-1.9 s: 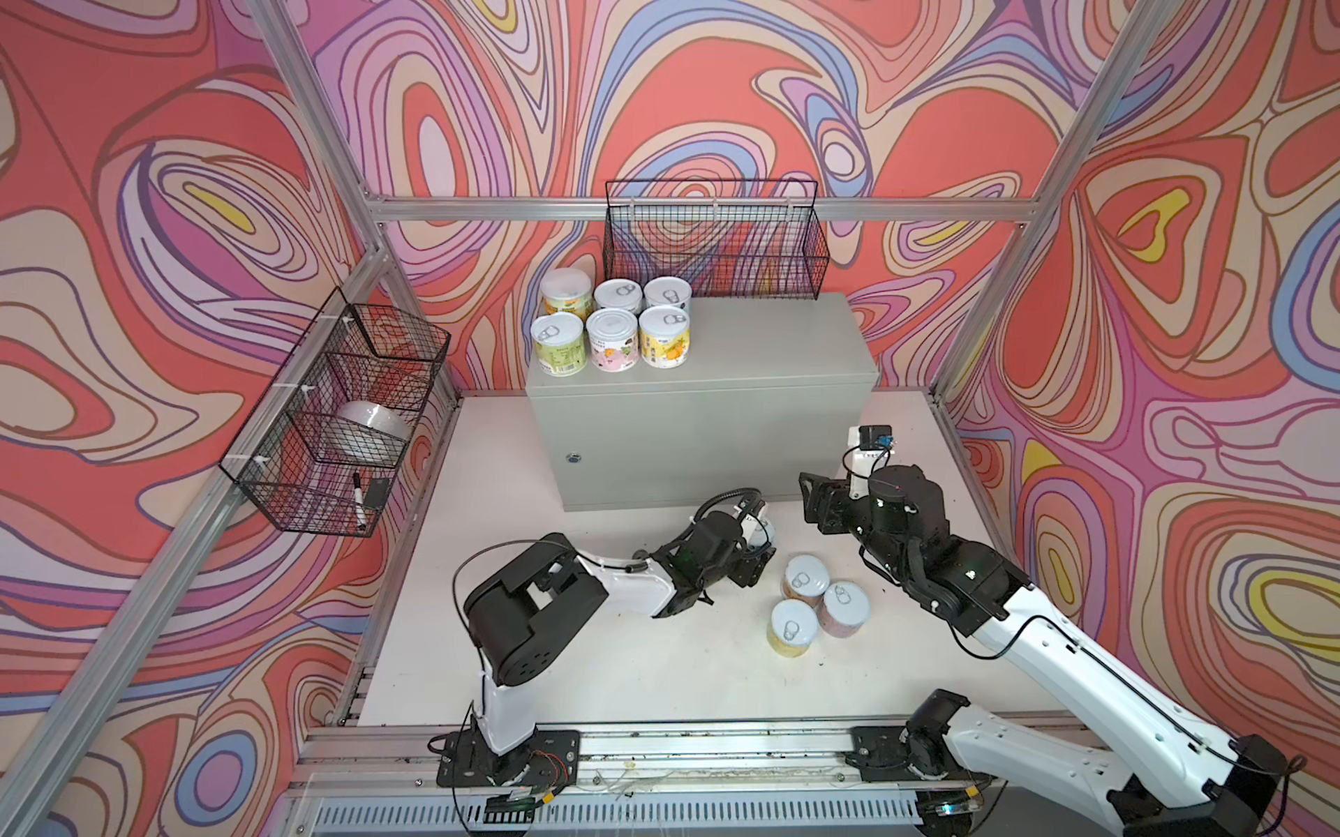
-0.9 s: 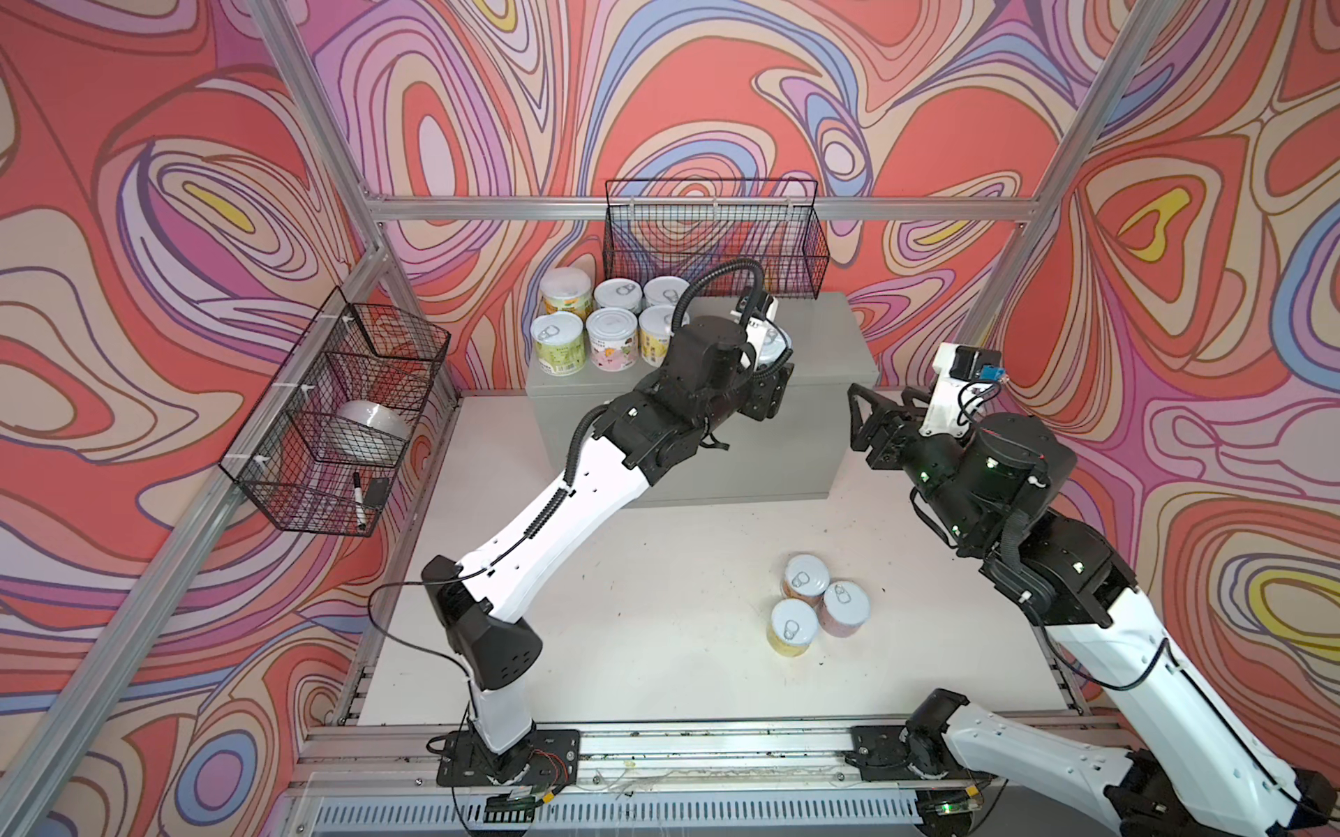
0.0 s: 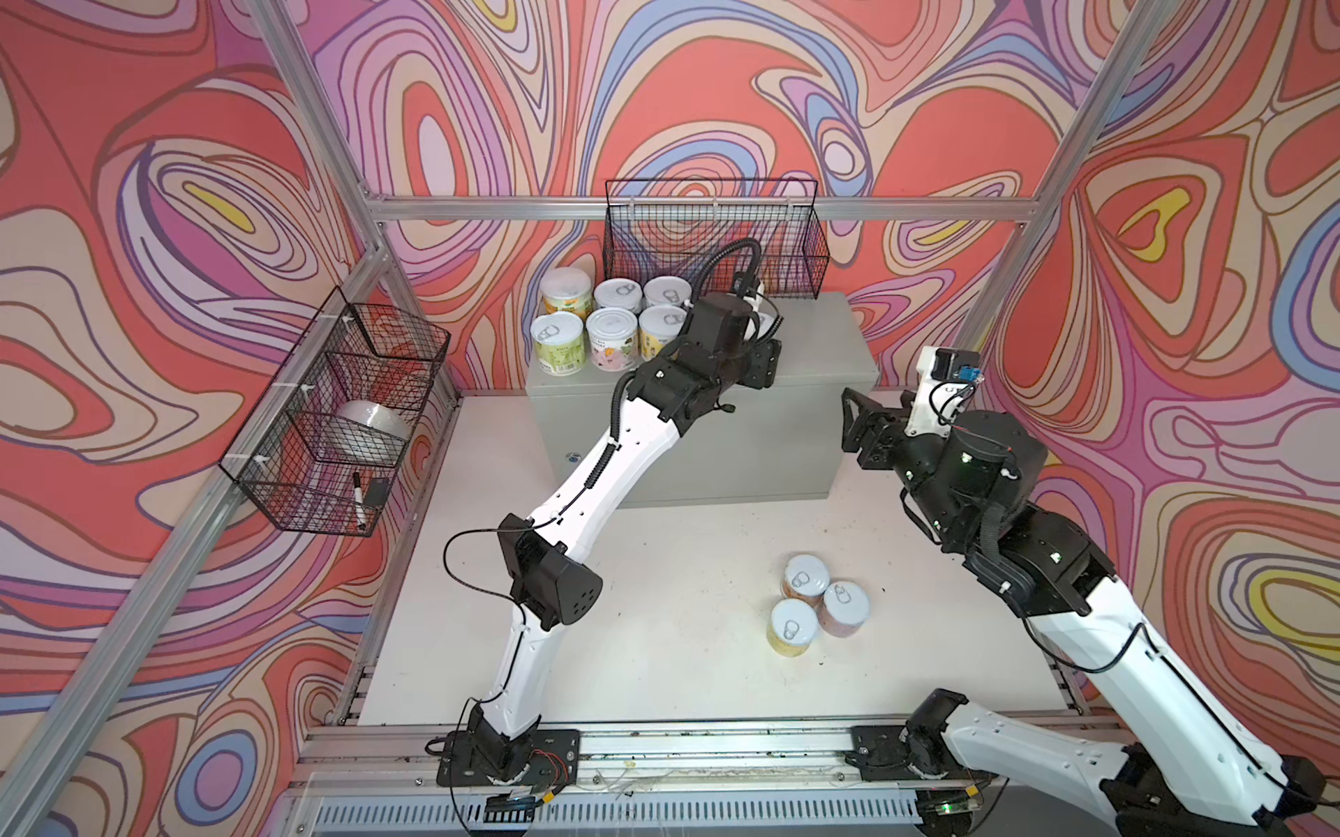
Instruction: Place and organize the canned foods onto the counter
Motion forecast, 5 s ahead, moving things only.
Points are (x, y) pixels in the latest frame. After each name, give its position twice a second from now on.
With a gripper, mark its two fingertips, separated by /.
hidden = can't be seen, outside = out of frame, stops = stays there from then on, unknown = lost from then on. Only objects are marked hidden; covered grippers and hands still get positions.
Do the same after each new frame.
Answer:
teal labelled can: (752, 341) (750, 343) (750, 343) (750, 343) (750, 343) (745, 333) (734, 319) (723, 309) stops
robot's left gripper: (737, 338)/(778, 348) (729, 326)/(787, 338) (722, 302)/(784, 314) (677, 305)/(748, 329) (630, 409)/(696, 433) (634, 495)/(692, 516) (641, 498)/(697, 518) (644, 508)/(698, 529) (645, 517)/(699, 537) (668, 538)/(716, 565) (729, 575)/(768, 620)
robot's right gripper: (846, 392)/(900, 395) (831, 398)/(886, 400) (811, 396)/(861, 395) (778, 370)/(815, 367) (756, 358)/(790, 355) (736, 338)/(769, 334) (728, 327)/(760, 323) (710, 322)/(741, 317) (707, 315)/(737, 312) (756, 344)/(794, 341) (797, 450)/(838, 449)

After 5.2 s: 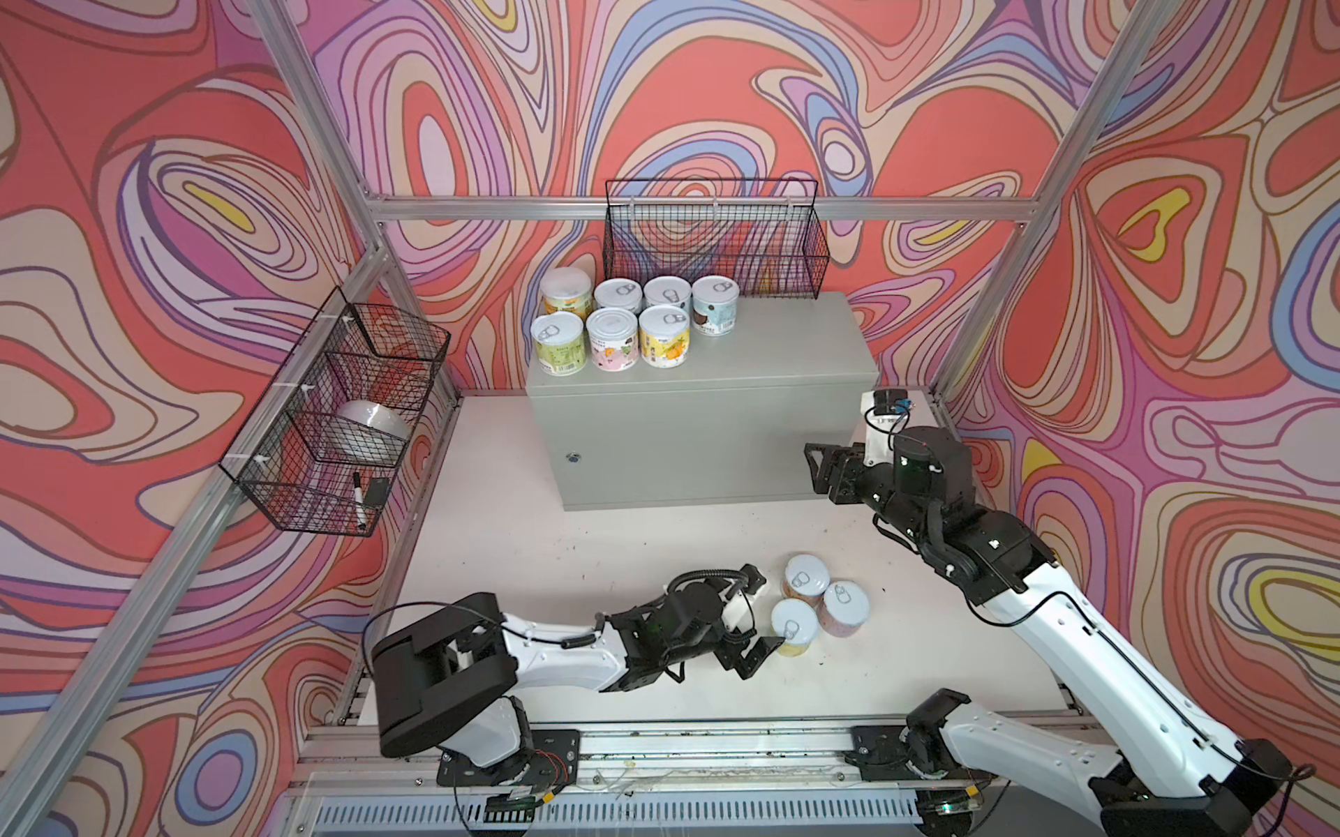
yellow labelled can: (791, 628) (793, 627) (795, 625) (788, 620) (761, 609) (743, 552) (756, 409) (767, 354) (742, 344) stops
robot's left gripper: (747, 593)/(782, 641) (766, 605)/(799, 653) (787, 594)/(820, 641) (784, 593)/(815, 633) (749, 598)/(772, 625) (727, 546)/(758, 579) (733, 379)/(778, 402) (730, 349)/(773, 362) (715, 338)/(757, 347) (712, 331)/(765, 343) (713, 317)/(775, 331)
robot's right gripper: (806, 448)/(850, 448) (810, 448)/(856, 449) (825, 454)/(873, 456) (826, 462)/(874, 464) (822, 469)/(868, 469) (820, 471)/(864, 473) (825, 455)/(869, 459) (828, 434)/(873, 439) (824, 433)/(868, 437) (810, 427)/(856, 431) (799, 420)/(841, 423)

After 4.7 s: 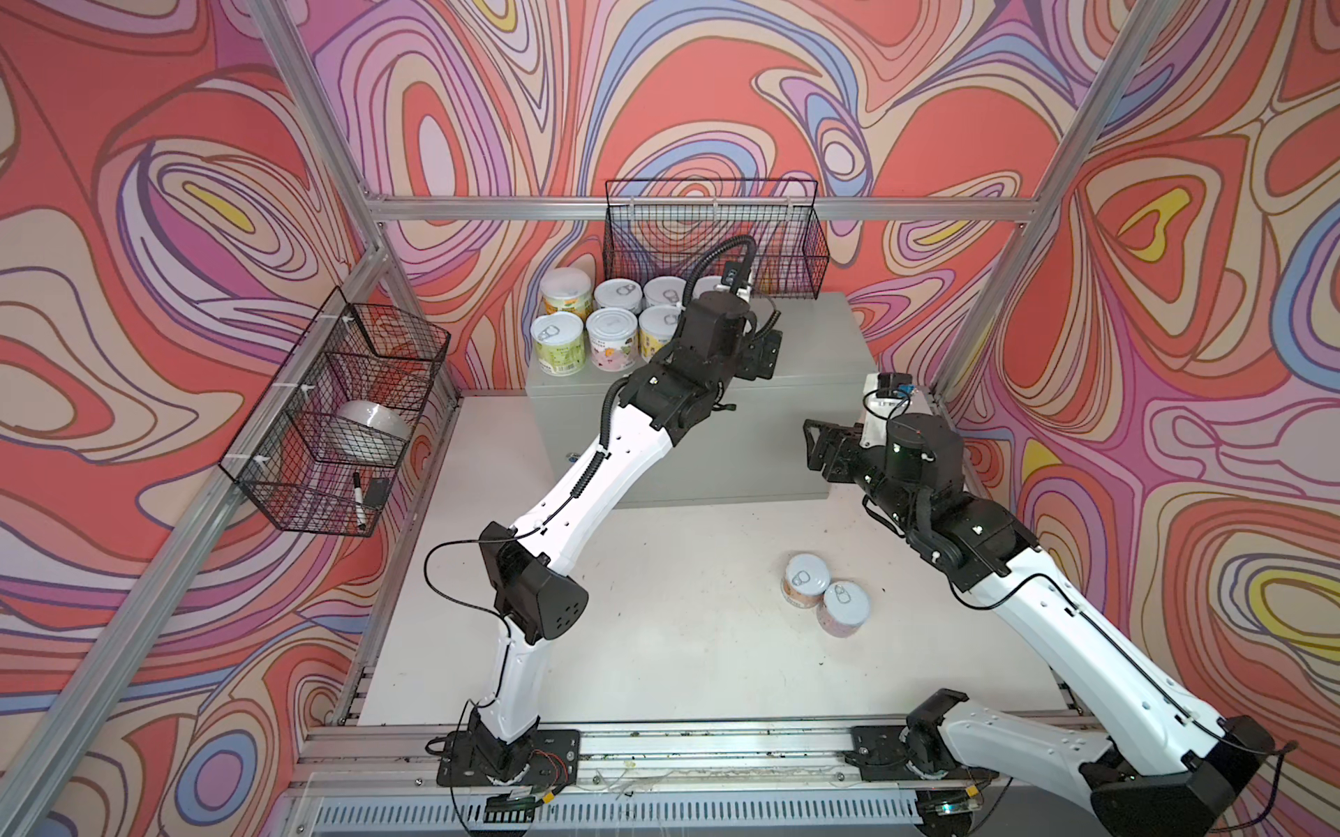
orange labelled can: (806, 580) (806, 580) (806, 580) (806, 580) (806, 580) (806, 580) (806, 580) (806, 580) (804, 580) (768, 584) (733, 588)
robot's left gripper: (710, 319)/(771, 332) (711, 309)/(775, 324) (628, 314)/(704, 333) (631, 425)/(693, 450) (620, 486)/(677, 508) (621, 501)/(677, 521) (650, 533)/(699, 554) (671, 534)/(716, 559) (658, 549)/(704, 575) (649, 554)/(695, 579) (637, 558)/(685, 581)
robot's right gripper: (805, 423)/(851, 427) (794, 406)/(832, 408) (761, 371)/(791, 371) (736, 356)/(764, 356) (721, 347)/(748, 346) (712, 341)/(738, 341) (762, 372)/(801, 370) (789, 526)/(841, 523) (784, 574)/(834, 573) (763, 572)/(805, 571) (706, 550)/(750, 544)

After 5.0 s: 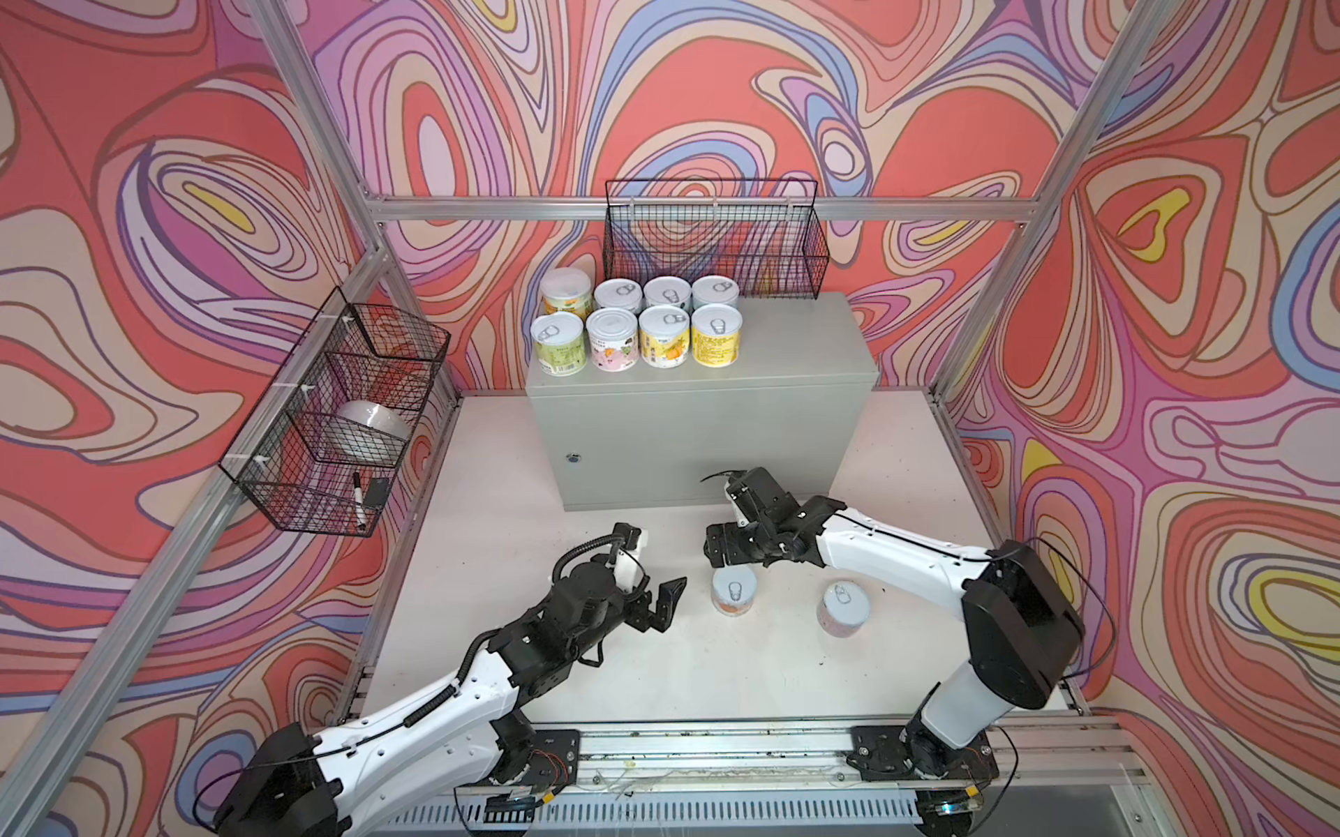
orange labelled can: (733, 588) (734, 588) (735, 588) (735, 587) (737, 571) (746, 504) (767, 415) (787, 346) (778, 325) stops
robot's left gripper: (637, 558)/(685, 581) (626, 562)/(675, 584) (624, 562)/(673, 584) (626, 567)/(674, 588) (627, 572)/(675, 592) (628, 566)/(677, 586) (629, 556)/(679, 577) (630, 549)/(679, 571) (634, 542)/(684, 565) (635, 522)/(687, 543) (631, 525)/(684, 546)
robot's right gripper: (706, 550)/(750, 544) (724, 585)/(769, 564) (725, 618)/(770, 597) (712, 605)/(757, 588) (708, 586)/(744, 573) (712, 572)/(747, 558) (733, 415)/(781, 404) (771, 341)/(817, 338) (749, 322)/(790, 320) (747, 318)/(788, 316) (742, 310)/(795, 304)

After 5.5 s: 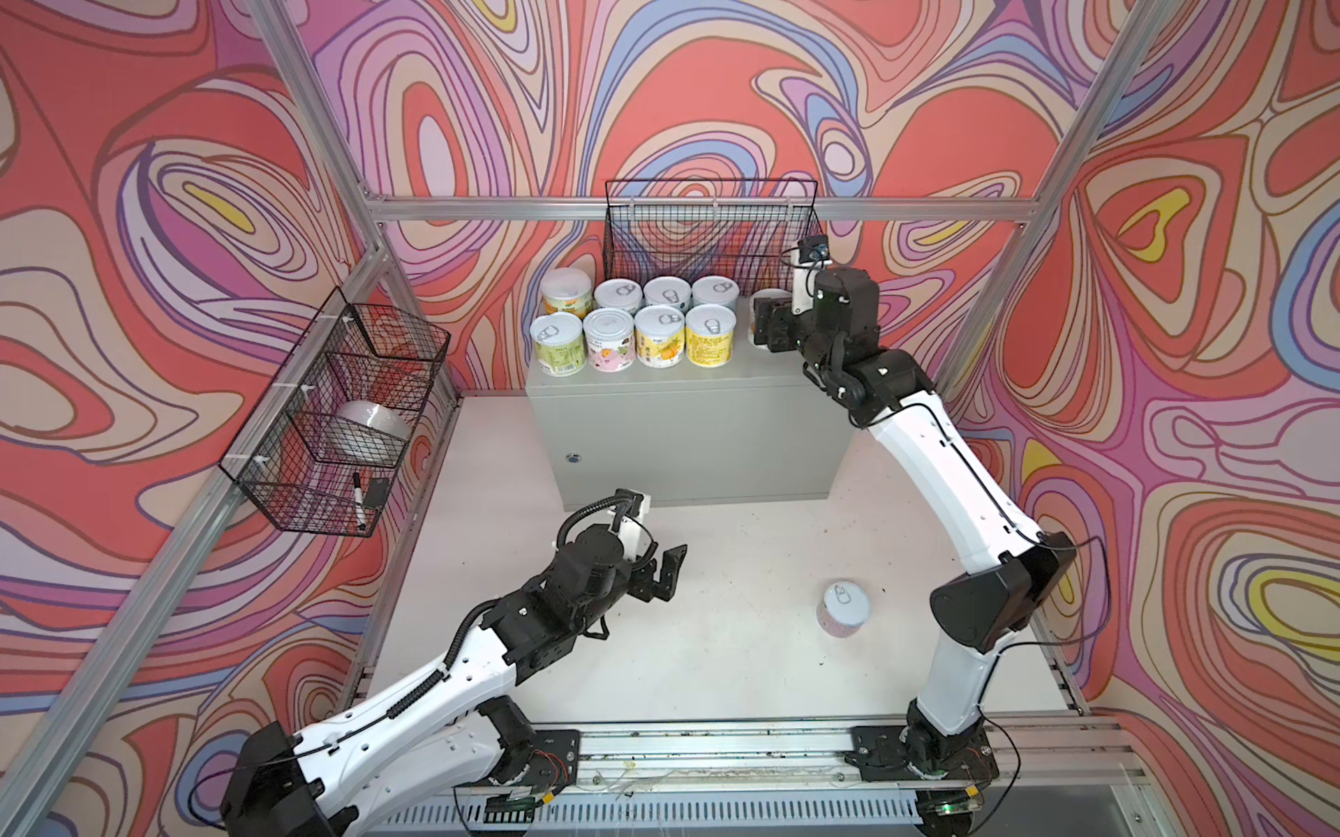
pink labelled can: (842, 609) (842, 609) (842, 609) (842, 609) (842, 609) (842, 609) (842, 609) (842, 609) (825, 602) (793, 586) (785, 582)
robot's left gripper: (632, 527)/(685, 548) (635, 527)/(688, 547) (634, 525)/(687, 545) (633, 525)/(686, 546) (639, 528)/(691, 549) (671, 546)/(716, 571) (709, 558)/(749, 588) (706, 554)/(747, 584) (695, 558)/(737, 588) (685, 556)/(728, 586) (665, 562)/(710, 590)
robot's right gripper: (757, 302)/(810, 296) (790, 317)/(810, 316) (772, 334)/(791, 333) (759, 325)/(777, 324) (772, 329)/(802, 328) (830, 438)/(877, 442) (845, 580)/(900, 599) (828, 592)/(881, 612) (809, 600)/(858, 614) (763, 557)/(806, 565) (758, 509)/(806, 512)

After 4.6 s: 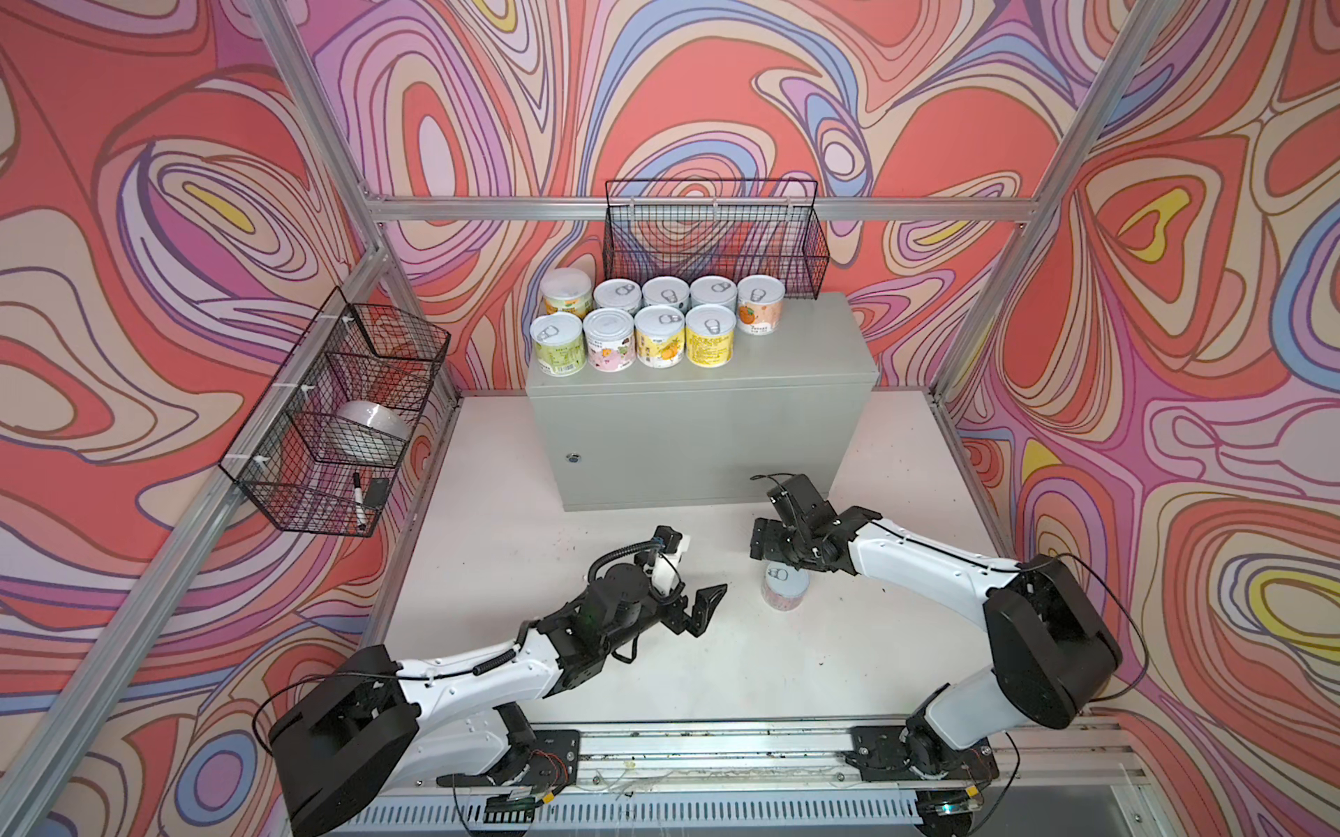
pink labelled can: (785, 582) (785, 582) (785, 582) (785, 582) (785, 584) (785, 586) (785, 505) (782, 428) (774, 357) (766, 340) (762, 336)
robot's left gripper: (682, 558)/(725, 588) (661, 563)/(706, 591) (656, 569)/(701, 596) (655, 571)/(700, 598) (654, 573)/(700, 600) (651, 576)/(697, 601) (650, 575)/(695, 601) (648, 567)/(694, 594) (638, 567)/(684, 593) stops
robot's right gripper: (752, 543)/(795, 550) (770, 508)/(818, 511) (767, 586)/(818, 576) (760, 599)/(813, 595) (757, 591)/(806, 590) (755, 580)/(793, 580) (746, 562)/(785, 558) (775, 392)/(826, 390) (754, 347)/(798, 344) (740, 349)/(782, 343) (739, 341)/(782, 335)

